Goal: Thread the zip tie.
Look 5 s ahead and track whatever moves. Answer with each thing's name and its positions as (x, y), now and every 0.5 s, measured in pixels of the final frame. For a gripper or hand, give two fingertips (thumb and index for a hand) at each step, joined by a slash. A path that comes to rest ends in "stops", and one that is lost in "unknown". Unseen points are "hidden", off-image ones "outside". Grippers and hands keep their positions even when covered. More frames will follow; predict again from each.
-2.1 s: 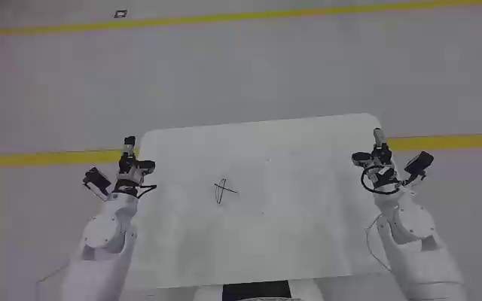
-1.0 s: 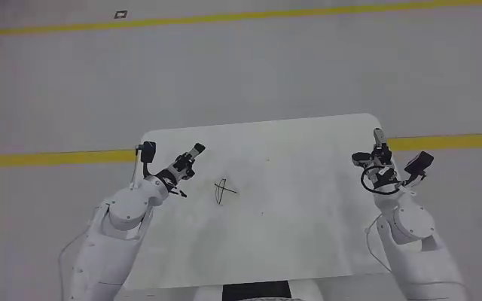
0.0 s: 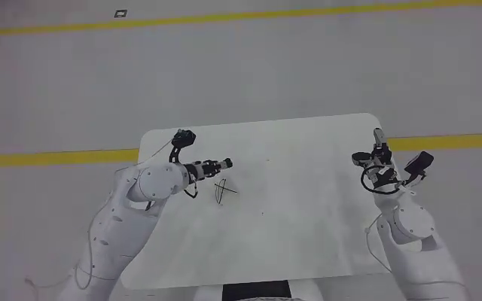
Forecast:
robot's left gripper: (199, 170)/(231, 162) (198, 170)/(234, 168) (199, 169)/(237, 180) (194, 170)/(232, 179) (204, 176)/(242, 185) (206, 177)/(243, 188) (206, 178)/(243, 189) (207, 175)/(240, 185) (217, 183)/(230, 187) (221, 185)/(226, 186) (220, 184)/(225, 185)

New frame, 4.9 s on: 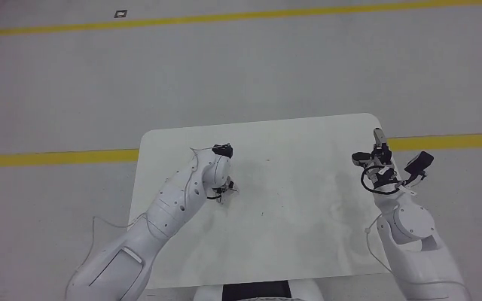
black zip tie: (222, 191) (222, 191) (222, 191) (221, 190) (219, 188) (216, 184) (212, 181) (215, 186) (215, 180) (208, 183) (207, 187)
robot's left gripper: (221, 185)/(225, 186) (218, 185)/(225, 187) (222, 189)/(223, 189) (222, 186)/(222, 186) (218, 182)/(219, 182) (218, 182)/(219, 182) (212, 180)/(213, 180) (217, 186)/(217, 186) (217, 179)/(217, 179) (209, 183)/(209, 183) (208, 183)/(208, 183)

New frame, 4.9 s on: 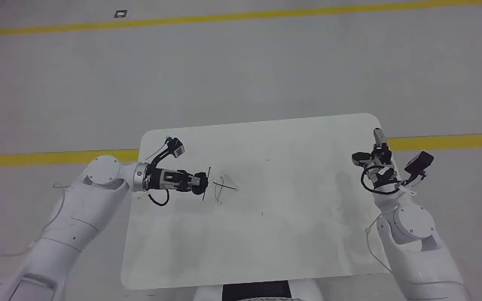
black zip tie: (206, 184) (211, 199) (211, 201) (212, 201) (217, 211) (222, 209) (227, 207) stops
robot's left gripper: (208, 183)/(208, 183) (213, 198)/(213, 198) (213, 201)/(213, 200) (213, 201)/(213, 200) (219, 210)/(219, 210) (223, 215)/(223, 215) (230, 206)/(230, 206) stops
robot's right gripper: (379, 127)/(358, 154) (379, 127)/(358, 154) (364, 128)/(346, 154) (304, 141)/(303, 163) (271, 152)/(277, 171) (254, 158)/(262, 176) (239, 171)/(246, 188) (241, 172)/(238, 196) (239, 172)/(238, 196) (236, 180)/(235, 196) (234, 184)/(234, 194)

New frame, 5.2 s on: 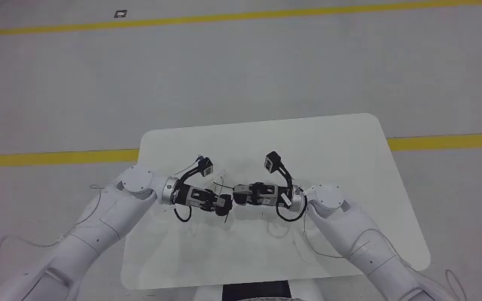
black zip tie: (230, 206) (230, 206) (233, 198) (237, 190) (239, 180) (240, 178) (237, 180) (233, 183) stops
robot's left gripper: (232, 206)/(232, 206) (232, 206)/(232, 206) (233, 206)/(233, 205) (223, 202)/(223, 189) (225, 194)/(222, 178) (227, 194)/(222, 177) (233, 197)/(230, 180) (233, 194)/(232, 178) (233, 191)/(232, 176) (236, 185)/(236, 178) (235, 184)/(235, 180)
robot's right gripper: (233, 188)/(233, 194) (232, 192)/(232, 192) (235, 185)/(235, 185) (241, 175)/(241, 176) (246, 170)/(246, 171) (247, 169)/(247, 169) (247, 171)/(247, 172) (242, 173)/(241, 174) (240, 178)/(240, 178) stops

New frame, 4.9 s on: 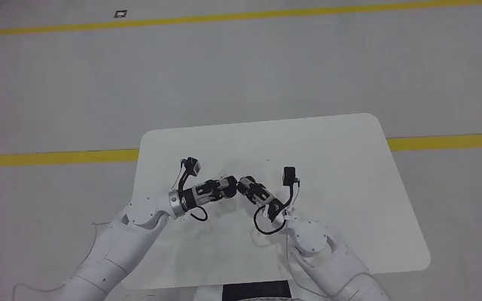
black zip tie: (232, 185) (231, 184) (229, 185) (225, 191) (220, 198) (216, 205) stops
robot's left gripper: (236, 185)/(235, 180) (235, 182)/(235, 181) (234, 182)/(234, 182) (230, 195)/(230, 195) (223, 202)/(223, 202) stops
robot's right gripper: (240, 178)/(240, 179) (239, 178)/(239, 178) (240, 174)/(241, 179) (244, 172)/(245, 190) (243, 182)/(241, 203) (245, 185)/(242, 206) (233, 195)/(232, 204) (229, 202)/(228, 206) (228, 201)/(228, 205) stops

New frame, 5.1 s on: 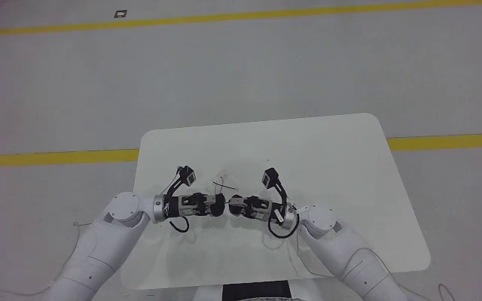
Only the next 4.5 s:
black zip tie: (218, 204) (216, 204) (215, 203) (213, 201) (211, 200) (200, 195) (187, 190) (176, 186) stops
robot's left gripper: (224, 205)/(224, 199) (225, 205)/(224, 198) (224, 202)/(224, 201) (224, 201)/(224, 201) (219, 200)/(219, 200) (200, 188)/(200, 188) (185, 186)/(185, 186) stops
robot's right gripper: (228, 201)/(228, 202) (226, 201)/(226, 201) (226, 199)/(226, 199) (229, 196)/(228, 198) (243, 177)/(238, 197) (243, 177)/(238, 197) (222, 185)/(237, 193) (212, 204)/(238, 193) (209, 200)/(232, 174) (210, 202)/(229, 172)

